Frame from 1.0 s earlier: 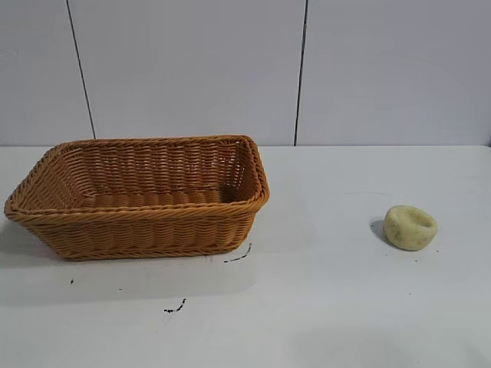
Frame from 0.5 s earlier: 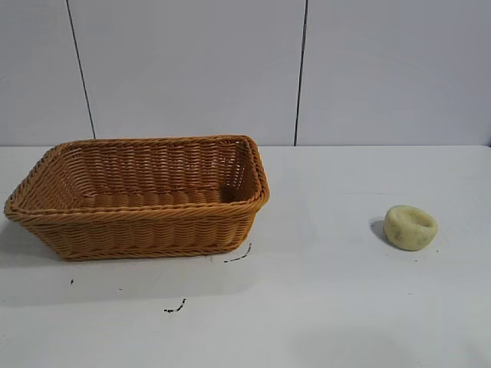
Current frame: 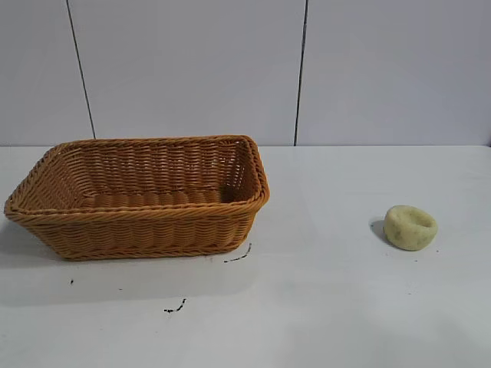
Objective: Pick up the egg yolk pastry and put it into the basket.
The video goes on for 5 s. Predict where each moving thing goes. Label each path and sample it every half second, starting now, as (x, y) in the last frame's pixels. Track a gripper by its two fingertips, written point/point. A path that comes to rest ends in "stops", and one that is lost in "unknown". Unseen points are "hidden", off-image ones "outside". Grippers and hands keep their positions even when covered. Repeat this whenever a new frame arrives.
pale yellow egg yolk pastry: (410, 228) (410, 228) (410, 228) (410, 228) (410, 228) (410, 228) (410, 228) (416, 214) (424, 116) (366, 75) (218, 113)
robot's right gripper: outside outside (436, 139)/(487, 140) (395, 183)/(440, 182) (372, 214)/(414, 217) (380, 215)/(421, 214) (384, 223)/(413, 223) (396, 213)/(410, 213) (404, 113)/(419, 113) (346, 70)/(360, 70) (192, 100)/(205, 98)

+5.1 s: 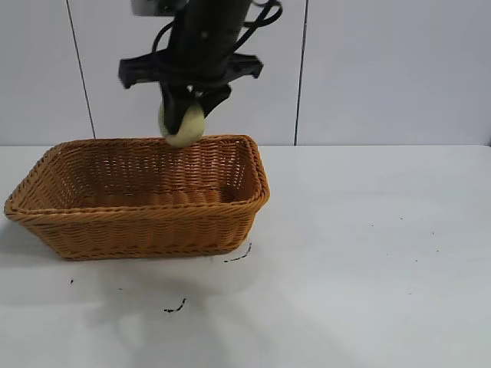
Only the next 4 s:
pale yellow egg yolk pastry: (182, 123) (146, 186) (150, 200) stops
robot's right gripper: (162, 120)/(176, 118) (129, 190)/(145, 186) (121, 144)/(162, 136) (251, 93)/(286, 89) (374, 100)/(411, 99) (417, 91)/(460, 92) outside outside outside

